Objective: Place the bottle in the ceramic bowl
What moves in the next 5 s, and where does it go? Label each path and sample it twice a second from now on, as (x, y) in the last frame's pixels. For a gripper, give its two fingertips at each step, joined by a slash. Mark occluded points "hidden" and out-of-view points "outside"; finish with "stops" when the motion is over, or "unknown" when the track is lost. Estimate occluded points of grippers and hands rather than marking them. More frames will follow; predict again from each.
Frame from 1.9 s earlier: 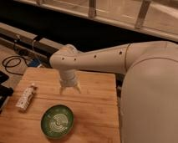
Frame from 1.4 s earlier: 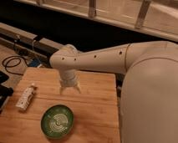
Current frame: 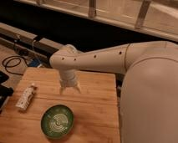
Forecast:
robot's right gripper: (62, 94)/(79, 92) (62, 94)/(80, 92) (53, 87)/(70, 83) (38, 79)/(55, 74) (41, 80)/(58, 76) (38, 84)/(56, 80) (25, 81)/(43, 77) (27, 81)/(44, 78) (29, 84)/(47, 81) (24, 89)/(41, 84) (21, 94)/(37, 89)

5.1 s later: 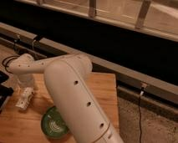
white patterned bottle: (26, 98) (25, 98) (23, 99) (20, 99) (20, 99) (20, 98) (28, 92) (41, 86) (48, 96) (55, 105) (52, 114)
robot's right gripper: (20, 95)/(36, 90) (20, 95)/(36, 90) (17, 97)/(33, 93) (11, 102)/(28, 97) (15, 102)/(26, 99) (20, 100)/(22, 100) (27, 94)/(28, 94) (40, 89)/(42, 89) (54, 93)/(55, 93) (57, 104)/(58, 103) (49, 116)/(51, 115)

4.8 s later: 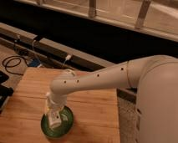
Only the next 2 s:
robot's right gripper: (51, 112)/(52, 111) (49, 116)/(51, 115) (49, 116)/(51, 115) (50, 115)/(51, 115) (45, 117)/(55, 114)

